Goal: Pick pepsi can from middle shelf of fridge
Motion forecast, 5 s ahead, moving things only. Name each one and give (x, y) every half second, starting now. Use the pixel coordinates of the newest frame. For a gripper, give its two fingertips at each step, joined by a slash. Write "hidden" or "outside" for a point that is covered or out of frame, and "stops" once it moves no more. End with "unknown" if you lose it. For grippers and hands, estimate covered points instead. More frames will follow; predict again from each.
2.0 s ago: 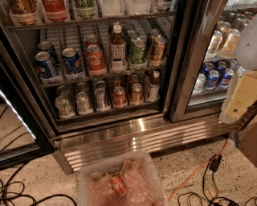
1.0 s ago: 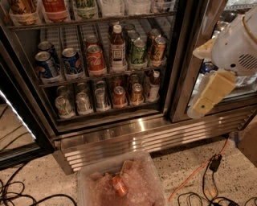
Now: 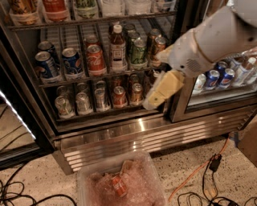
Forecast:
yellow two-finger gripper: (147, 107)/(157, 56) (119, 107)/(133, 58) (104, 108)/(119, 58) (88, 109)/(105, 61) (75, 112)/(94, 70) (64, 114)/(87, 73) (54, 112)/(81, 73) (52, 112)/(80, 74) (46, 110)/(75, 73) (38, 107)/(68, 71) (30, 103)/(61, 68)

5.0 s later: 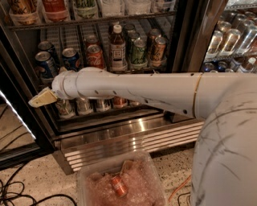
blue pepsi can: (47, 66) (47, 66) (47, 66) (46, 66) (45, 66) (44, 66) (45, 66) (47, 65) (47, 65) (47, 64) (45, 61)
yellow two-finger gripper: (30, 103)/(61, 68) (28, 102)/(60, 67) (25, 98)/(57, 64) (29, 89)/(56, 63) (35, 80)/(56, 63) (33, 82)/(55, 63) (33, 78)/(56, 63) (32, 74)/(57, 61) (31, 72)/(59, 60) (33, 69)/(58, 59) (33, 66)/(55, 56)

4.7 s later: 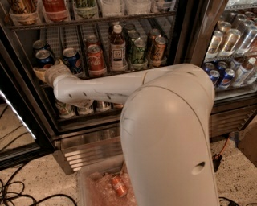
blue pepsi can: (47, 64) (43, 60) (37, 56) (40, 60) (49, 61) (57, 60) (60, 58) (63, 58) (67, 57) (57, 53) (48, 48)
blue pepsi can: (45, 54) (47, 54) (49, 55) (48, 57) (47, 61) (46, 64) (46, 65) stops
blue pepsi can: (72, 62) (72, 62) (72, 62) (72, 62) (75, 60) (77, 57) (76, 54) (78, 53) (79, 51) (76, 56) (74, 60)
yellow two-finger gripper: (34, 68)/(58, 59) (32, 65)/(54, 54) (26, 62)/(47, 49) (30, 67)/(49, 53) (38, 68)/(57, 54) (47, 68)/(66, 54) (50, 66)/(68, 52) (53, 66)/(71, 52) (57, 65)/(75, 51) (47, 62)/(65, 46) (38, 59)/(55, 42)

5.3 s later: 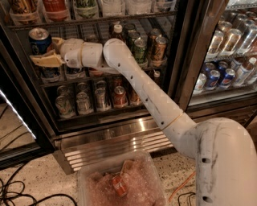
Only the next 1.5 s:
blue pepsi can: (42, 45) (40, 53) (39, 57) (40, 59)
yellow two-finger gripper: (31, 58)/(48, 39) (30, 67)/(46, 45) (30, 72)/(46, 49) (31, 75)/(46, 51)

